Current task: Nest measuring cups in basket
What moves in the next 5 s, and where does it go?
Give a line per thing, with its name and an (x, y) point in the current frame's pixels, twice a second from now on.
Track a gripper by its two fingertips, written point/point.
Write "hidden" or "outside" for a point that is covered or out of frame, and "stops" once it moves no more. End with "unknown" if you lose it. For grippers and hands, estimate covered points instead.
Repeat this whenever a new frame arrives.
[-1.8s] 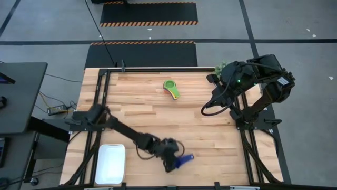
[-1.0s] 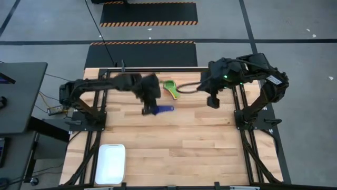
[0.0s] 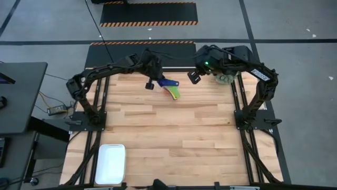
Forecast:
blue measuring cup: (166, 83) (169, 85) (171, 87) stops
robot's left gripper: (164, 79)/(164, 79) (169, 82)/(169, 82) (171, 82)/(170, 82) (170, 78)/(169, 80) (162, 78)/(162, 79) (152, 88)/(152, 88) (157, 91)/(158, 92) (163, 91)/(164, 92) (167, 95)/(167, 96) (169, 93)/(169, 94) (163, 94)/(164, 95)
robot's right gripper: (195, 66)/(195, 66) (191, 66)/(191, 66) (189, 66)/(189, 66) (190, 65)/(190, 64) (196, 60)/(196, 60) (189, 71)/(189, 71) (180, 81)/(180, 81) (180, 86)/(180, 86) (177, 90)/(177, 90) (176, 92)/(176, 92) (180, 86)/(180, 86)

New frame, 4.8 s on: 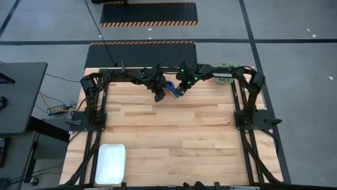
robot's left gripper: (166, 95)/(166, 96) (161, 88)/(161, 89) (161, 88)/(161, 89) (163, 90)/(163, 90) (164, 90)/(164, 91) (160, 88)/(160, 88) stops
robot's right gripper: (178, 91)/(178, 91) (183, 86)/(183, 86) (183, 86)/(183, 86) (182, 87)/(182, 86) (185, 91)/(185, 89) (191, 93)/(191, 93) (206, 88)/(206, 88) (206, 93)/(206, 93) (205, 97)/(205, 97) (204, 96)/(204, 95) (203, 94)/(203, 94)

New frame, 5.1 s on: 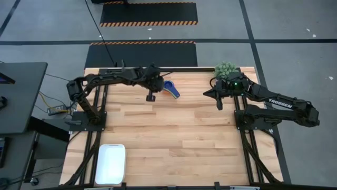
robot's left gripper: (162, 90)/(162, 90) (166, 88)/(166, 88) (166, 89)/(166, 89) (165, 88)/(166, 89) (167, 88)/(168, 90) (167, 84)/(168, 93) stops

